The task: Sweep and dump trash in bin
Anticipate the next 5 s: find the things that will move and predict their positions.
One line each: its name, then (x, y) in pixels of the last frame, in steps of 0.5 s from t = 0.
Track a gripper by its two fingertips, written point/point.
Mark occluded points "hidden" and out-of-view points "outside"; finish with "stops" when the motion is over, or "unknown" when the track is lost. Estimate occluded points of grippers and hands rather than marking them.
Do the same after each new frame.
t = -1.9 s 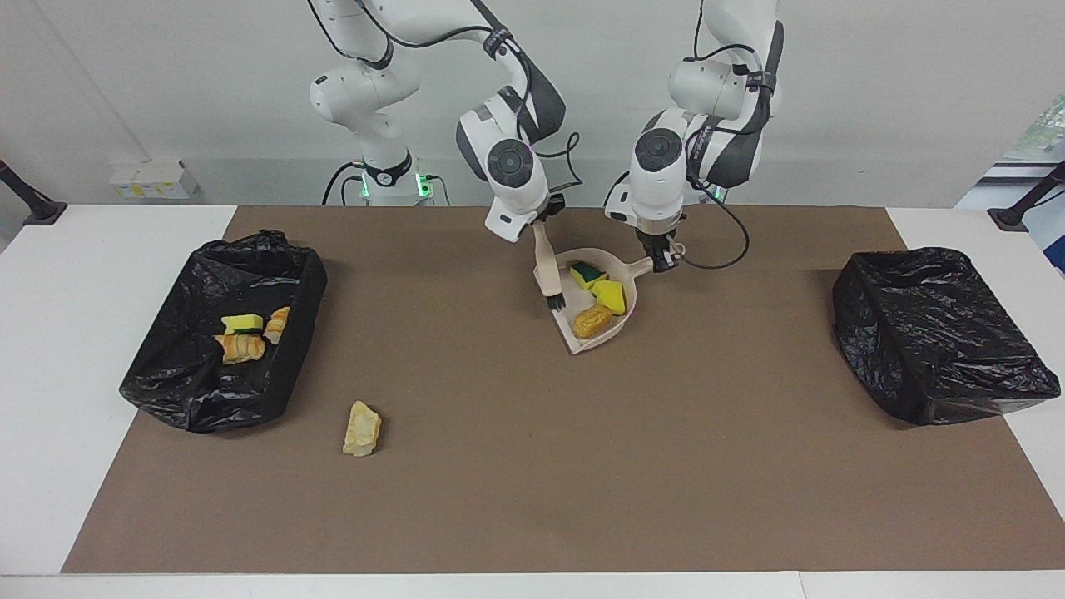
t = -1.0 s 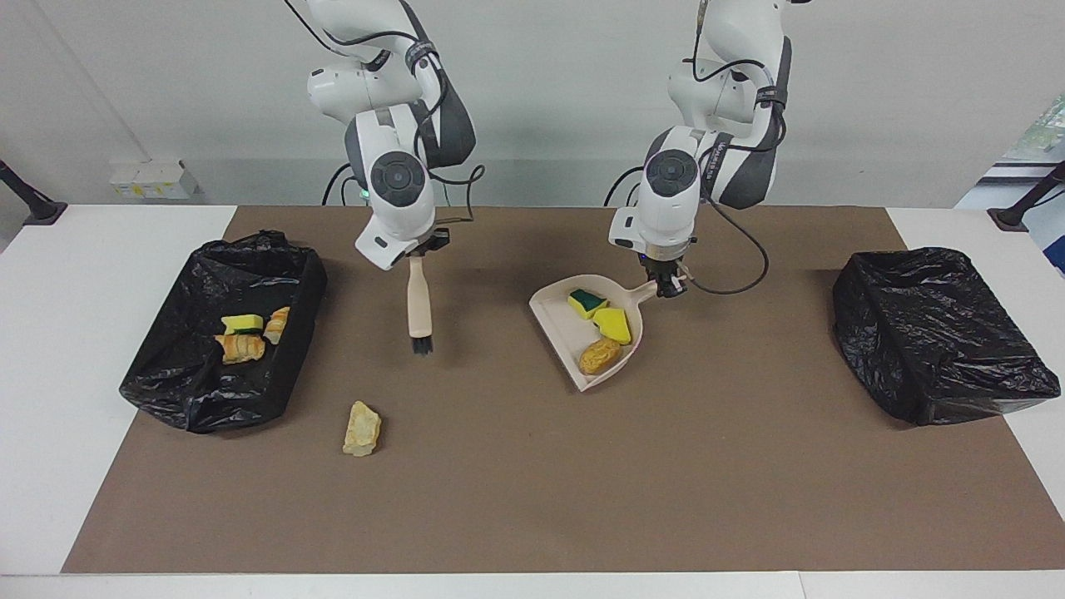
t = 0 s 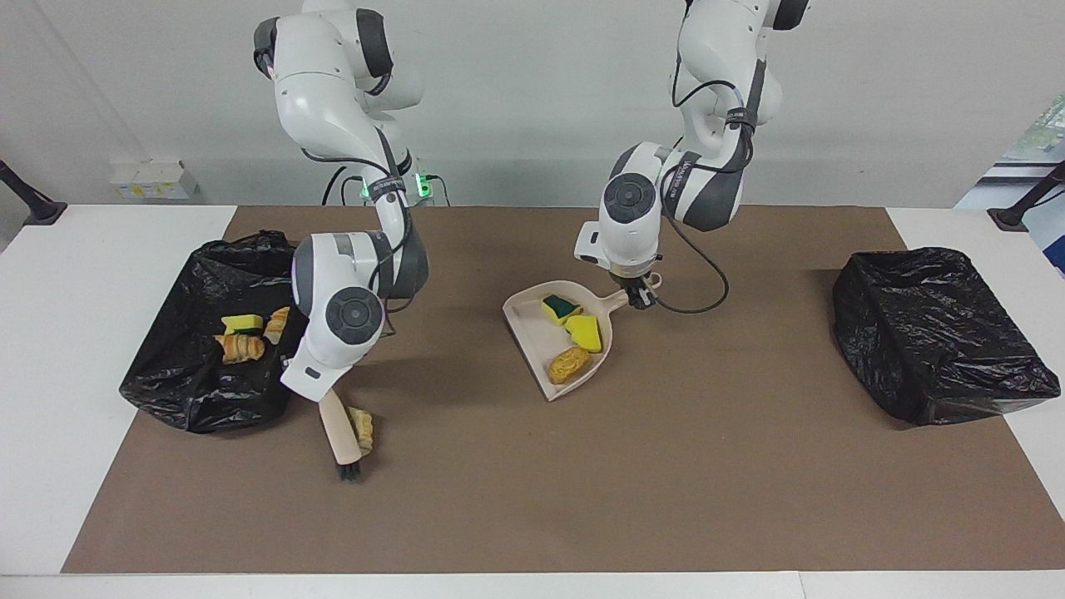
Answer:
beige hand brush: (335, 421) (413, 383) (476, 341) (514, 304) (440, 301) (409, 293) (468, 268) (537, 250) (554, 248) stops
beige dustpan: (562, 334) (562, 334) (562, 334) (563, 334) (600, 317) (676, 303) (799, 303) (915, 298) (984, 289) (1009, 282) (1015, 274)
pale croissant piece: (358, 429) (439, 395) (506, 355) (556, 327) (587, 311) (660, 296) (778, 295) (891, 290) (953, 279) (966, 273) (942, 276)
golden bread roll: (567, 364) (569, 364) (577, 362) (583, 362) (617, 348) (694, 335) (828, 332) (955, 321) (1011, 308) (970, 309) (909, 317)
yellow sponge piece: (584, 333) (583, 332) (585, 331) (587, 329) (623, 315) (698, 305) (820, 302) (938, 293) (1009, 280) (1023, 275) (998, 280)
green-topped yellow sponge piece: (559, 310) (558, 309) (562, 308) (565, 308) (601, 292) (675, 279) (786, 278) (894, 274) (965, 264) (986, 256) (980, 252)
robot's left gripper: (625, 292)/(632, 303) (624, 292)/(632, 303) (626, 292)/(633, 303) (627, 292)/(635, 304) (661, 285)/(668, 298) (754, 271)/(762, 283) (876, 267)/(889, 278) (992, 247)/(1009, 257) outside outside outside
robot's right gripper: (319, 367)/(332, 364) (394, 341)/(406, 337) (468, 298)/(478, 291) (475, 264)/(485, 257) (419, 253)/(431, 249) (395, 247)/(406, 247) (467, 222)/(479, 222) (540, 209)/(551, 210) (547, 212)/(558, 211) (545, 212)/(556, 212) (535, 219)/(571, 218)

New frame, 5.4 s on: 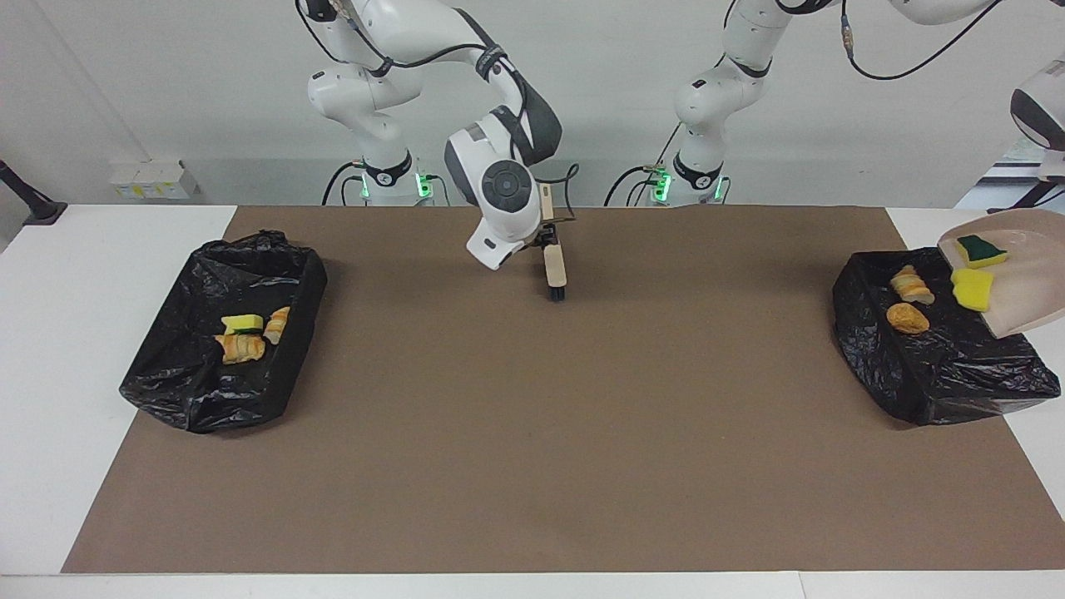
beige dustpan: (1025, 268) (1032, 254) (983, 262) (876, 290) (816, 306) (637, 356) (597, 369) (571, 374) (557, 376) stops
yellow sponge piece: (972, 288) (947, 301) (938, 306) stops
green-topped yellow sponge piece: (980, 251) (936, 271) hidden (920, 278) stops
robot's left gripper: outside outside outside (942, 257)/(951, 272) (775, 283)/(786, 295) (654, 293)/(669, 300) (591, 306)/(607, 308) (560, 306)/(575, 307) (546, 316)/(561, 317) (544, 317)/(569, 318) (554, 305)/(599, 306)
robot's right gripper: (495, 252)/(537, 249) (407, 289)/(454, 285) (328, 293)/(379, 291) (226, 289)/(281, 294) (191, 248)/(253, 251) (206, 225)/(267, 230) (227, 225)/(283, 232) (245, 226)/(302, 232) stops

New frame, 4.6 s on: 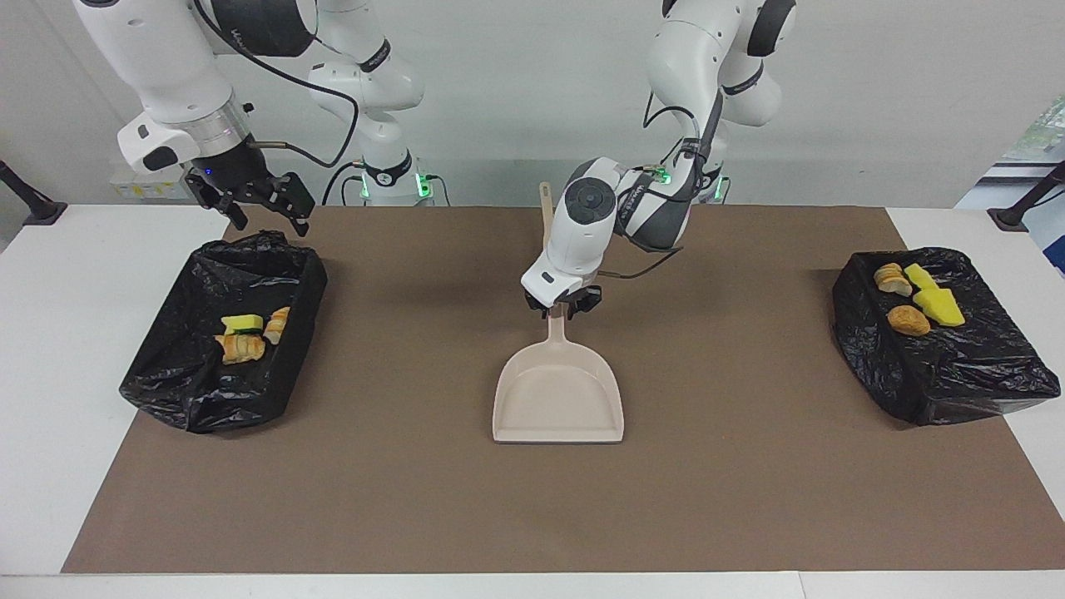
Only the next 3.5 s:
robot's left gripper: (544, 318)/(572, 319) (566, 300)/(612, 299) (692, 291)/(741, 287) (790, 291)/(842, 293) (853, 237)/(913, 240) (852, 195)/(912, 199) (851, 202)/(910, 207) (852, 203)/(911, 208)

